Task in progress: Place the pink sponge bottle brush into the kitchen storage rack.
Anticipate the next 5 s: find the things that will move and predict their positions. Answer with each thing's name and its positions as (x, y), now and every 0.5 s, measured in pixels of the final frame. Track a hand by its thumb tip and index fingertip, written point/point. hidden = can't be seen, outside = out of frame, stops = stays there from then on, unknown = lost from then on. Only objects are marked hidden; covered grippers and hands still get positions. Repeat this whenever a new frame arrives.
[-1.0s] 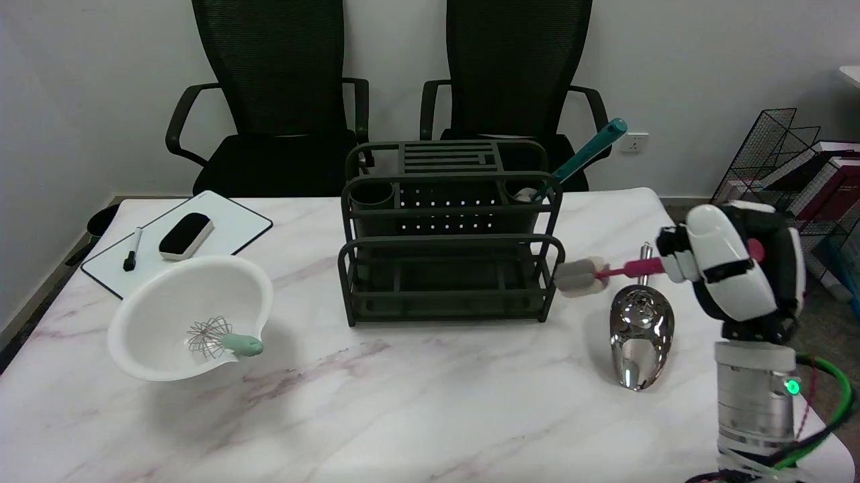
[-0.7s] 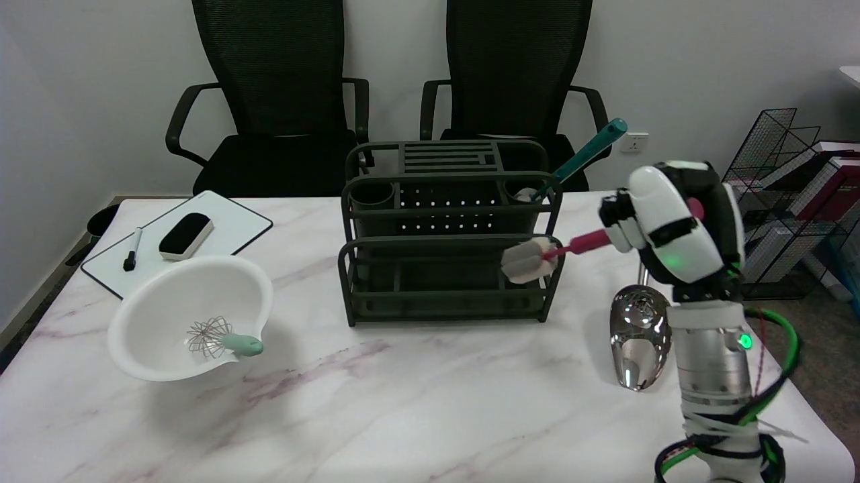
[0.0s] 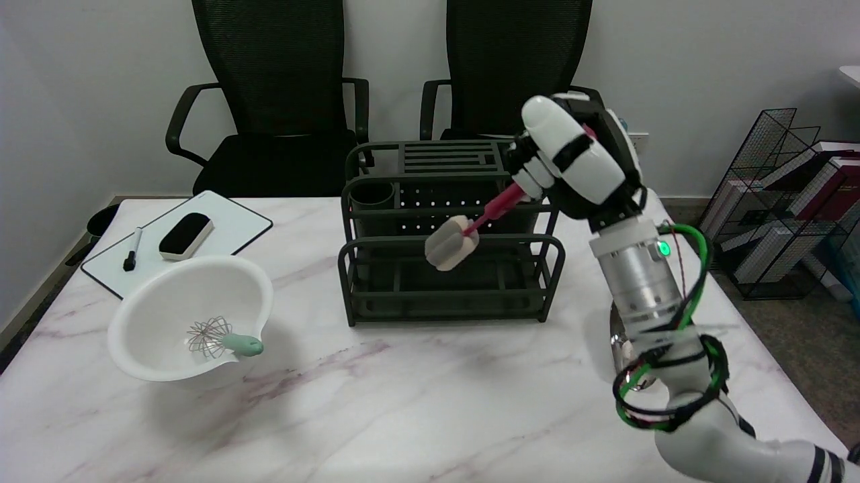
pink sponge bottle brush: (505, 200) (457, 141) (427, 102) (409, 86) (393, 88) (379, 101) (369, 116) (368, 124) (371, 127) (376, 136) (377, 149)
five-fingered robot hand: (533, 105)/(537, 150) (488, 9)/(497, 59) (449, 0)/(460, 5) (413, 0)/(428, 0) (377, 0)/(400, 0) (346, 2)/(375, 7) (321, 8)/(354, 25) (309, 14)/(345, 36) (309, 19)/(345, 41) (313, 36)/(348, 57) (319, 55)/(338, 67)

